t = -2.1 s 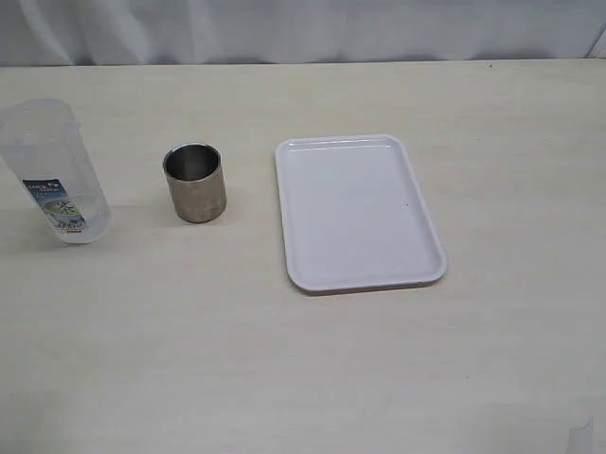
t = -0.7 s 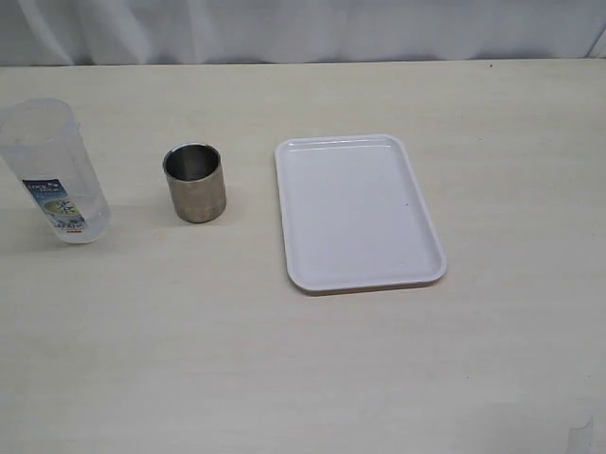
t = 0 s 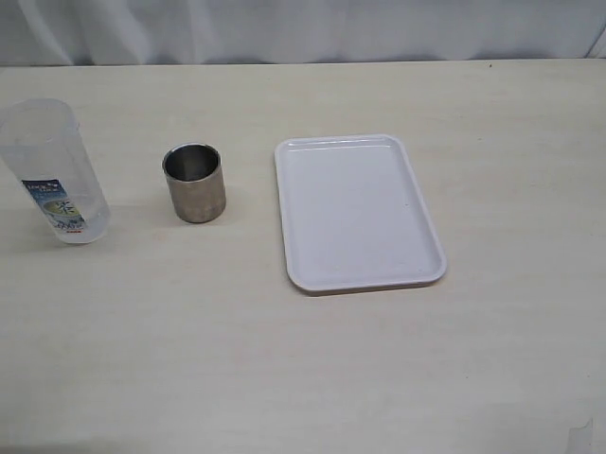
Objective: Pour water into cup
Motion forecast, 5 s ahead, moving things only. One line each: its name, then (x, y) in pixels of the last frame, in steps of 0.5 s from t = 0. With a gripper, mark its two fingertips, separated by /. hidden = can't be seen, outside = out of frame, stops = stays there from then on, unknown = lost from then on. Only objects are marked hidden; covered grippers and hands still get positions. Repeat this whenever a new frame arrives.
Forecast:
robot's left gripper: outside outside/(21, 167) outside/(54, 184) (1, 172)/(91, 186) (14, 165)/(99, 176) (16, 148)/(101, 160) (17, 147)/(102, 158) (18, 147)/(103, 159) (22, 144)/(106, 158) (15, 144)/(100, 155) (12, 144)/(97, 154)

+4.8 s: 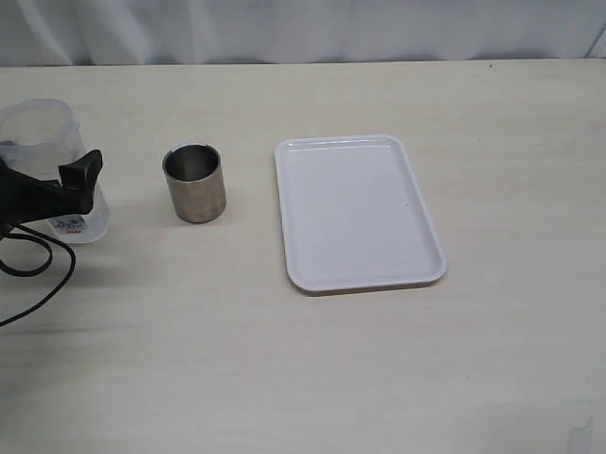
clear plastic pitcher: (57, 172) (57, 172) (55, 173) (59, 174) (59, 174) (59, 174) (59, 170) (59, 147) (59, 129) stops
robot's left gripper: (12, 144)/(97, 154) (15, 145)/(93, 154) (36, 146)/(95, 156) (38, 146)/(97, 157) (38, 146)/(97, 156) (39, 146)/(98, 157) (39, 146)/(97, 157) (40, 126)/(99, 140) (38, 100)/(98, 115) stops
robot's right gripper: outside outside outside outside outside outside (422, 46)/outside (332, 139)/(363, 76) (252, 170)/(271, 108) (201, 196)/(224, 141) (182, 201)/(211, 150)

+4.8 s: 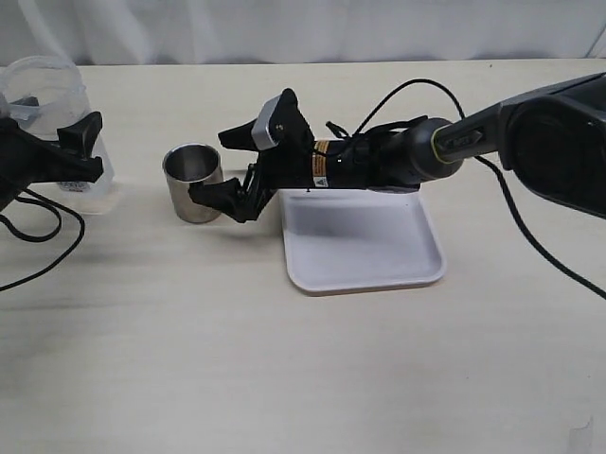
clear plastic pitcher: (59, 129) (59, 129) (59, 129) (59, 129) (59, 129) (59, 129) (60, 129) (61, 129) (62, 130) (62, 130) (71, 127)
robot's right gripper: (189, 192)/(217, 141) (170, 200)/(201, 148) (169, 203)/(200, 155) (164, 202)/(194, 153) (156, 210)/(188, 161) (153, 212)/(184, 162) (154, 213)/(185, 162) (156, 214)/(187, 163) (161, 203)/(184, 165) (161, 198)/(185, 163) (162, 197)/(186, 162)

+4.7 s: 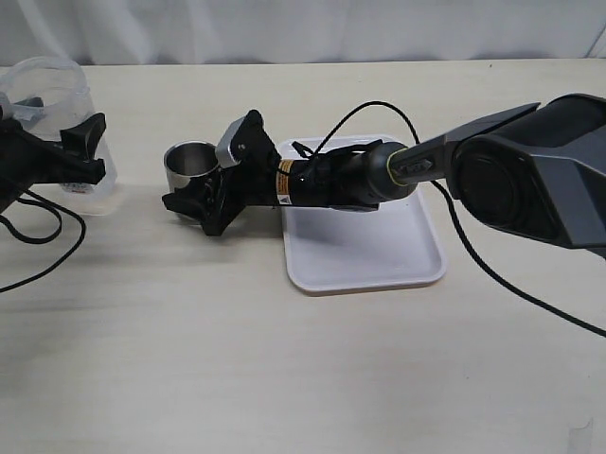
clear plastic pitcher: (62, 130) (78, 125) (94, 121) (108, 117) (115, 118) (122, 118) (127, 117) (128, 115) (130, 113) (132, 113) (136, 114)
steel cup: (195, 181) (196, 182) (198, 183) (199, 185) (200, 188) (202, 190) (203, 192) (203, 192) (202, 192) (201, 200) (201, 203)
robot's left gripper: (43, 100)/(102, 116) (47, 102)/(105, 117) (85, 93)/(138, 116) (109, 85)/(157, 118) (123, 91)/(165, 133) (127, 92)/(168, 136) (130, 87)/(166, 140) (137, 87)/(164, 145) (138, 77)/(163, 136) (140, 77)/(164, 137) (149, 82)/(168, 142)
robot's right gripper: (161, 198)/(185, 163) (162, 203)/(184, 166) (159, 206)/(178, 166) (176, 209)/(193, 171) (176, 214)/(192, 175) (175, 220)/(187, 177) (175, 220)/(187, 177) (175, 220)/(187, 177) (174, 220)/(186, 177) (173, 231)/(181, 187) (175, 236)/(181, 191)

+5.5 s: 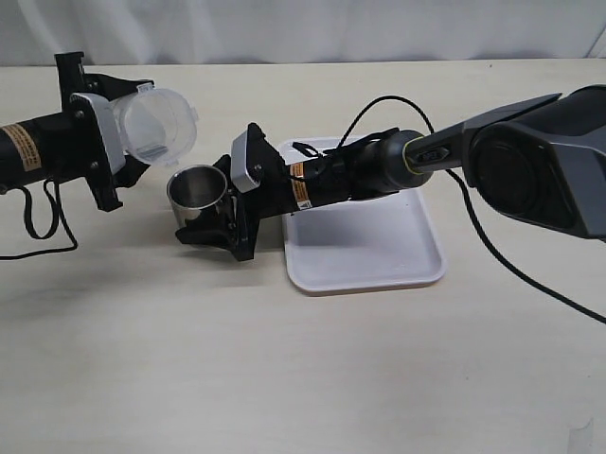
clear plastic pitcher: (140, 118) (141, 120) (141, 116) (143, 111) (144, 107) (145, 105) (145, 102) (146, 98) (144, 92) (142, 83) (140, 78)
robot's left gripper: (154, 85)/(168, 145) (156, 85)/(167, 145) (158, 81)/(167, 141) (160, 77)/(166, 135) (161, 74)/(165, 131) (162, 71)/(165, 128) (163, 69)/(166, 126) (164, 67)/(166, 123) (166, 61)/(168, 116) (165, 53)/(168, 107) (162, 46)/(166, 101)

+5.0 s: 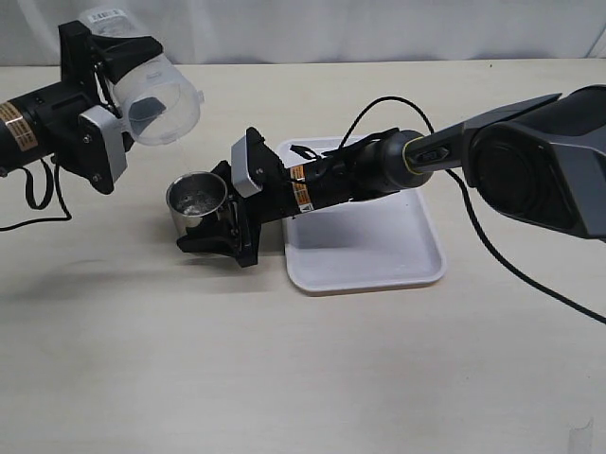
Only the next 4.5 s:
clear plastic pitcher: (140, 78) (138, 75) (138, 75) (139, 73) (140, 72) (140, 70) (117, 61) (79, 48) (75, 58) (80, 73)
robot's left gripper: (162, 46)/(166, 101) (160, 44)/(164, 99) (160, 44)/(164, 99) (160, 44)/(164, 98) (163, 44)/(167, 98) (160, 40)/(169, 97) outside/(152, 50) (58, 2)/(115, 26) (59, 38)/(113, 47) (56, 52)/(108, 56)

